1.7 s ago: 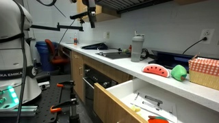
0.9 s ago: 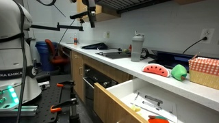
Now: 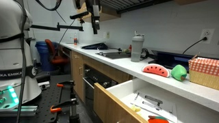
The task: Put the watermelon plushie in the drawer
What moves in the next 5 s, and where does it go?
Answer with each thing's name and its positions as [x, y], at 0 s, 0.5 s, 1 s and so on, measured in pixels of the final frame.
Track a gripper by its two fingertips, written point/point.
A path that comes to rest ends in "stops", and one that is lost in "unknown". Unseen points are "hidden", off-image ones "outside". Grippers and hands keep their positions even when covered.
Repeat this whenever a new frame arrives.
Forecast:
gripper: [98, 29]/[96, 34] [105, 36]/[103, 39] [116, 44]/[113, 47] [124, 51]/[122, 53] [126, 53]/[123, 54] [126, 53]/[124, 54] [131, 55]/[130, 56] [135, 62]/[135, 63] [136, 63]/[137, 64] [136, 63]/[137, 64] [134, 63]/[134, 64]

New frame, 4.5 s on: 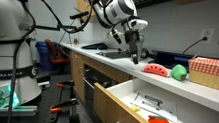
watermelon slice plushie: [156, 70] [156, 70] [156, 70] [156, 70] [156, 70] [158, 69] [162, 65] [163, 67] [157, 73] [150, 78] [140, 93]
gripper: [136, 63]/[137, 64] [133, 63]/[134, 64] [138, 60]/[138, 60] [145, 63]/[146, 63] [151, 69]/[152, 68] [154, 71]/[155, 70] [159, 67]/[159, 66] [160, 68]/[160, 68] [154, 74]/[154, 74] [146, 77]/[146, 77] [143, 76]/[142, 75]

